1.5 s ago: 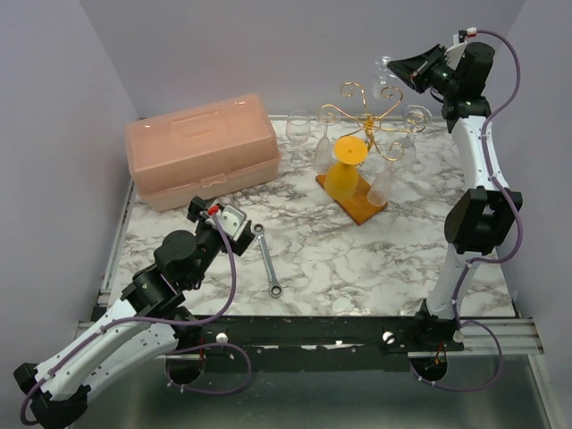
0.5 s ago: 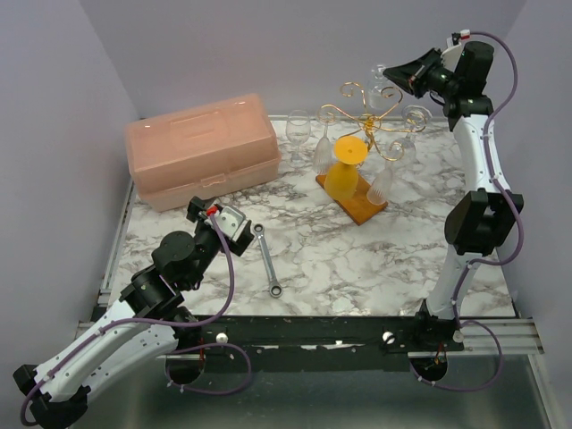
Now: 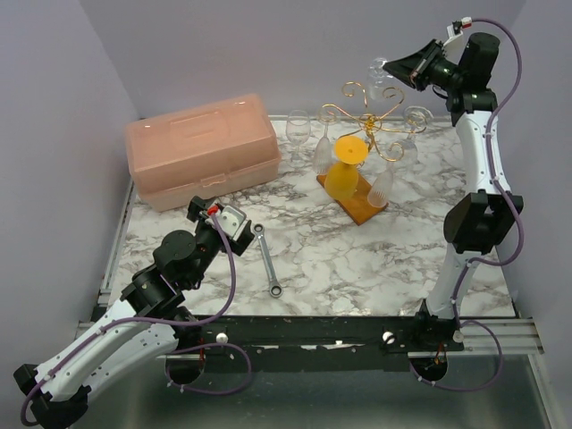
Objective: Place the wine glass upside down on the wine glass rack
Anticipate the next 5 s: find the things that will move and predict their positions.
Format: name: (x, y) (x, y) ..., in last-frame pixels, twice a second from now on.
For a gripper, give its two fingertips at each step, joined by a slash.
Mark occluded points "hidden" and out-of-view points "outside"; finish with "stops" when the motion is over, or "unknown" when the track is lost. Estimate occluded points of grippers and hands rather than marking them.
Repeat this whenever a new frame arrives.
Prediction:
clear wine glass: (378, 80) (378, 85) (378, 89) (376, 94) (375, 96) (379, 97) (376, 97) (376, 97) (377, 98) (379, 100) (381, 101)
robot's right gripper: (385, 67)/(385, 68) (382, 73)/(382, 74) (386, 75)/(387, 75) (383, 79)/(383, 80) (383, 81)/(383, 81) (387, 81)/(387, 82) (387, 82)/(387, 83) (387, 83)/(387, 83) (388, 83)/(388, 84) (391, 85)/(391, 86) (393, 86)/(393, 87)

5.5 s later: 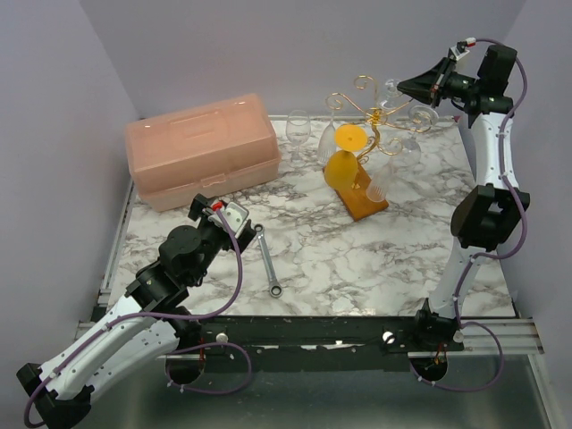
clear wine glass: (385, 102) (388, 103) (389, 103) (394, 105) (400, 104) (400, 103) (401, 101) (401, 99) (401, 97) (397, 97) (394, 97)
robot's right gripper: (398, 87)/(398, 88) (400, 88)/(400, 88) (401, 88)/(401, 89) (407, 89)/(407, 90) (412, 87)/(412, 88) (412, 86)/(412, 87) (413, 85)/(413, 85) (413, 82)/(413, 82) (413, 80)/(413, 81) (409, 79)/(409, 80) (402, 79)/(402, 81)

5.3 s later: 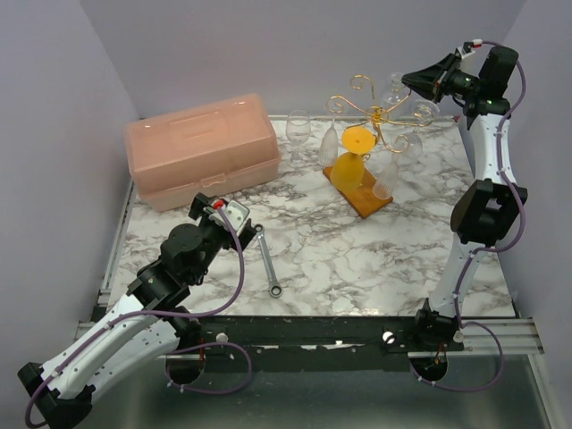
robot's left gripper: (218, 197)/(250, 218) (218, 197)/(250, 218) (218, 197)/(249, 218) (218, 197)/(249, 218) (218, 197)/(250, 219) (220, 197)/(252, 218) (227, 193)/(259, 213) (238, 200)/(267, 218) (244, 201)/(271, 217) (250, 200)/(276, 212) (253, 199)/(278, 205)
robot's right gripper: (402, 78)/(402, 82) (404, 72)/(403, 82) (405, 71)/(406, 81) (406, 72)/(409, 83) (409, 70)/(415, 81) (436, 64)/(447, 72) (464, 96)/(481, 101) (449, 149)/(469, 151) (427, 195)/(445, 192) (413, 215)/(428, 209) (408, 214)/(421, 208)

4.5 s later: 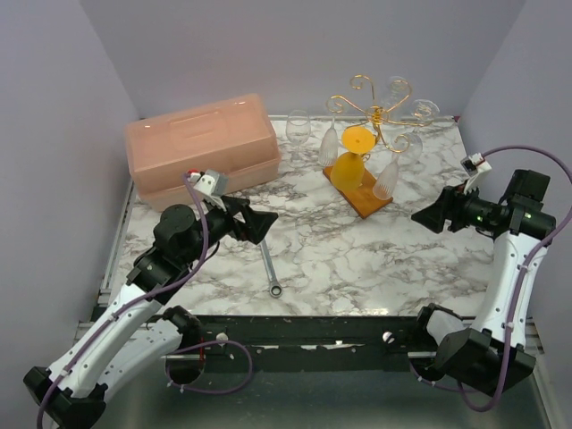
robot's left gripper: (250, 200)/(276, 213) (253, 199)/(278, 205) (260, 193)/(284, 195) (257, 180)/(280, 179) (262, 156)/(283, 151) (273, 106)/(291, 103) (277, 108)/(291, 109) (285, 112)/(295, 113) (287, 116)/(296, 117) (286, 116)/(292, 116) (287, 118)/(291, 119)
robot's right gripper: (413, 215)/(428, 209) (408, 214)/(421, 209) (405, 211)/(416, 208) stops

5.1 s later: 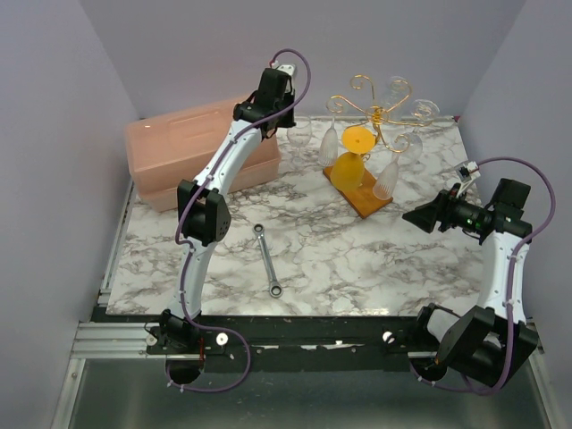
clear wine glass: (299, 139) (299, 144) (299, 155) (299, 176) (303, 186) (302, 186) (297, 193) (287, 212) (283, 222) (289, 235) (297, 241)
robot's left gripper: (287, 119)/(290, 119) (290, 120)/(290, 120) (293, 131)/(293, 131) (293, 155)/(293, 155) (297, 162)/(298, 163) (296, 162)/(297, 163) (290, 170)/(290, 170) (276, 187)/(276, 187) (271, 196)/(271, 196) (275, 208)/(275, 208) (285, 215)/(286, 215)
robot's right gripper: (404, 214)/(415, 209) (404, 214)/(416, 208) (404, 214)/(416, 208) (404, 214)/(415, 209) (404, 214)/(416, 208) (404, 214)/(416, 208) (404, 216)/(415, 209) (393, 219)/(401, 209) (364, 228)/(368, 216) (347, 238)/(350, 230) (345, 236)/(349, 231)

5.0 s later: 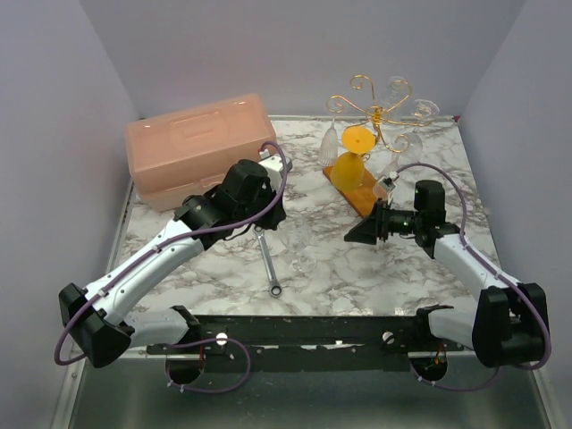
clear wine glass: (298, 241) (315, 231) (323, 221) (332, 220) (332, 218) (330, 220) (329, 222) (332, 226) (344, 227) (370, 235) (379, 245)
robot's left gripper: (286, 215)/(286, 215) (300, 205)/(300, 205) (310, 197)/(310, 197) (318, 195)/(318, 195) (319, 193)/(319, 193) (307, 196)/(320, 203) (285, 195)/(313, 212) (261, 198)/(286, 210) (260, 196)/(278, 203) (289, 203)/(297, 196) (342, 213)/(348, 197)
robot's right gripper: (345, 236)/(349, 232) (343, 234)/(347, 236) (343, 234)/(347, 237) (344, 238)/(347, 241) (347, 240)/(347, 240) (349, 240)/(350, 240) (355, 238)/(356, 238) (366, 228)/(367, 228) (382, 202)/(383, 201) (398, 186)/(398, 184) (393, 204)/(393, 203)

